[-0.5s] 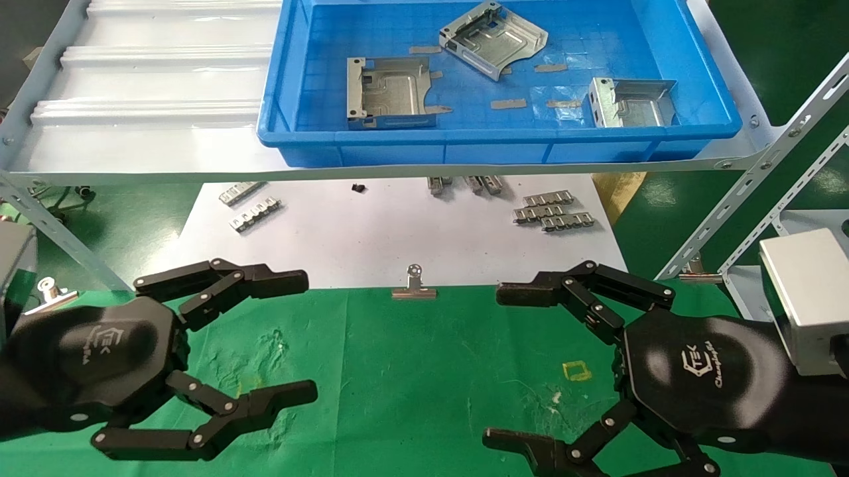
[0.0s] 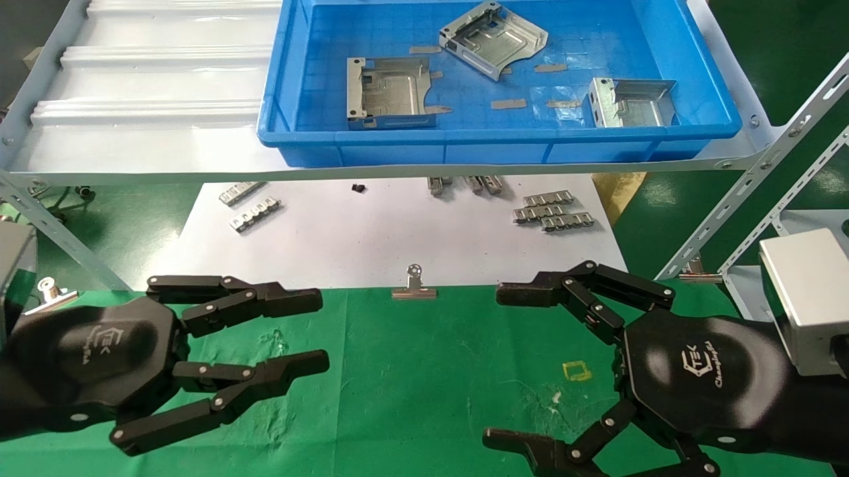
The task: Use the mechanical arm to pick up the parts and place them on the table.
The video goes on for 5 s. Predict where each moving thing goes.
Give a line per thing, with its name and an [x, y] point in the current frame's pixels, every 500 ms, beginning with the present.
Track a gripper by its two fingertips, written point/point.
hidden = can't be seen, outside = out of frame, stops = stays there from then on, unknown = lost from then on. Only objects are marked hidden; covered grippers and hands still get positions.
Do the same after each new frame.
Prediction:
square metal housing: [492, 38] [492, 38] [492, 38] [492, 38] [492, 38] [492, 38] [492, 38] [492, 38] [492, 38] [489, 30] [476, 0]
robot's left gripper: [319, 353]/[318, 284] [326, 328]/[326, 304] [327, 319]/[327, 313] [327, 319]/[327, 313] [327, 319]/[327, 313] [327, 319]/[327, 313] [327, 321]/[327, 311] [325, 337]/[324, 297] [314, 364]/[313, 276] [303, 380]/[304, 266] [301, 383]/[302, 265]
robot's right gripper: [515, 437]/[519, 321] [515, 437]/[519, 321] [515, 437]/[519, 321] [515, 437]/[519, 321] [498, 355]/[512, 251] [445, 86]/[483, 28] [452, 62]/[494, 24] [468, 72]/[506, 38] [468, 72]/[495, 53] [470, 72]/[478, 65] [467, 27]/[469, 26]

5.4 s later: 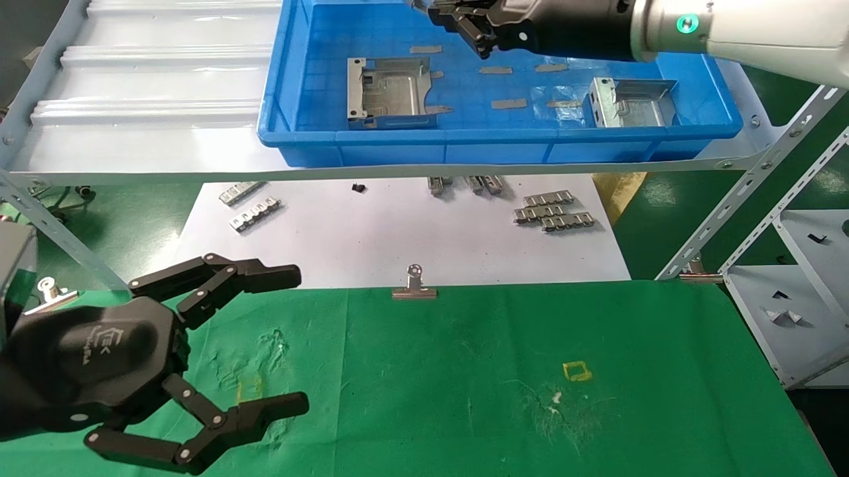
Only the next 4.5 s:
square metal housing: [462, 0] [475, 131] [501, 219] [536, 280] [571, 340] [577, 356] [574, 360] stops
robot's right gripper: [448, 28]/[450, 26] [464, 148]/[464, 145] [550, 352]/[550, 348] [614, 440]/[613, 437] [604, 418]/[604, 415] [604, 418]/[604, 415] [579, 392]/[576, 376] [557, 375]/[556, 330] [543, 387]/[544, 322] [521, 388]/[526, 313]

